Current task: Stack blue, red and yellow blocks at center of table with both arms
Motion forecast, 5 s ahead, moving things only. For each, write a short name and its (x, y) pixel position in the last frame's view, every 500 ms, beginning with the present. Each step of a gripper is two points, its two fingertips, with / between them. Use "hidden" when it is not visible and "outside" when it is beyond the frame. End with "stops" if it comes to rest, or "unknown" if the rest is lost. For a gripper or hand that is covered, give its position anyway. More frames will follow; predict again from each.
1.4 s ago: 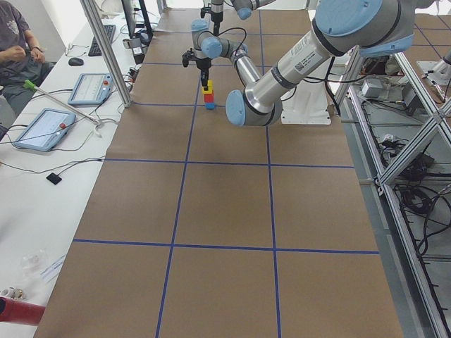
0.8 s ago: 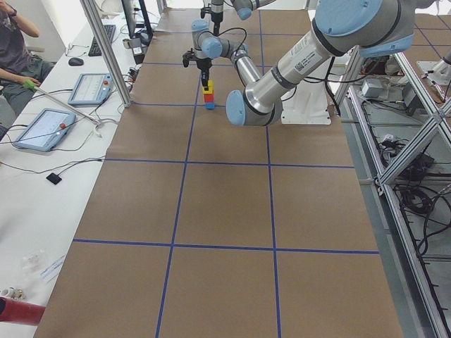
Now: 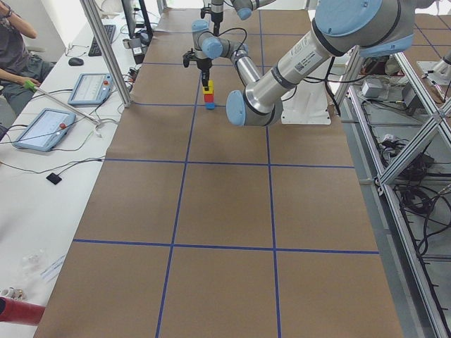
robot's left gripper: (207, 91)/(208, 86) (207, 91)/(208, 86) (207, 91)/(208, 86) (207, 92)/(208, 82) (206, 87)/(208, 77) (202, 115)/(208, 103) (185, 175)/(194, 159) (174, 216)/(184, 195) (180, 224)/(188, 201) (180, 238)/(188, 215) (187, 244)/(195, 221)
robot's right gripper: (216, 43)/(217, 36) (216, 43)/(217, 36) (216, 43)/(217, 36) (216, 43)/(217, 36) (216, 43)/(217, 36) (214, 38)/(216, 32) (215, 23)/(216, 17) (216, 18)/(217, 13) (214, 18)/(215, 12) stops

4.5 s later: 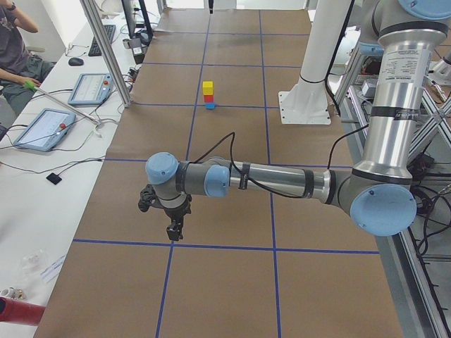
robot's left gripper: (180, 238)/(189, 215) (187, 244)/(195, 221) (197, 241)/(204, 217) (198, 239)/(206, 216) (200, 234)/(207, 211) (203, 238)/(209, 214) (205, 240)/(212, 216) stops

